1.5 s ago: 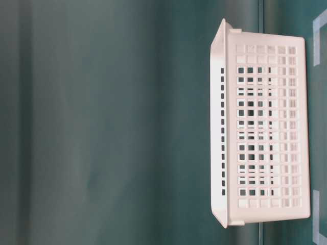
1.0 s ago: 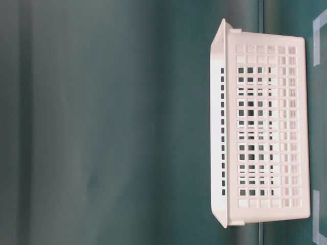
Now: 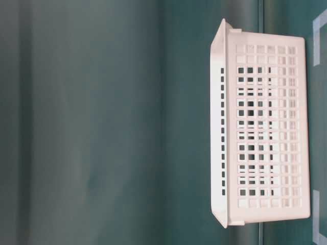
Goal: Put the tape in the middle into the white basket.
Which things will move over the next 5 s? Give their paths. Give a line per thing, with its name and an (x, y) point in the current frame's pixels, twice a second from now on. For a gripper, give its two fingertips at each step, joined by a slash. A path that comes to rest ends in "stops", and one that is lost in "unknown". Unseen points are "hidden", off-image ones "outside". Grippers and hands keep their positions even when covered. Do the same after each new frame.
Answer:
black robot gripper: outside outside outside (212, 50)/(200, 62) (239, 72)/(223, 81) (263, 84)/(242, 91) (283, 93)/(265, 99) (301, 100)/(289, 105) (319, 107)/(313, 112) (326, 114)/(326, 119) (326, 122)/(326, 127)

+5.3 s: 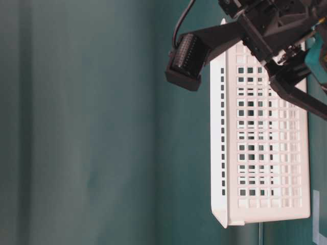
teal tape roll: hidden hidden hidden hidden hidden hidden hidden (228, 127) (224, 127) (217, 126) (209, 121)
black robot gripper: (326, 128)/(326, 132) (326, 132)/(326, 136) (326, 135)/(326, 138) (326, 141)/(326, 142) (326, 146)/(326, 144) (302, 146)/(301, 143) (271, 145)/(268, 141) (239, 144)/(235, 139) (227, 144)/(224, 139) (221, 143)/(217, 138) (211, 137)/(208, 132)

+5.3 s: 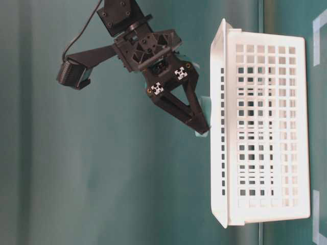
teal tape roll: (204, 116) (200, 106) (200, 100) (201, 98) (205, 98) (289, 99) stops
black robot gripper: (206, 132)/(204, 127) (201, 121)/(200, 117) (200, 115)/(199, 111) (201, 113)/(200, 109) (201, 113)/(200, 107) (201, 115)/(199, 107) (206, 133)/(202, 122) (203, 113)/(197, 108) (201, 93)/(193, 94) (197, 58)/(188, 68) (195, 14)/(187, 31)

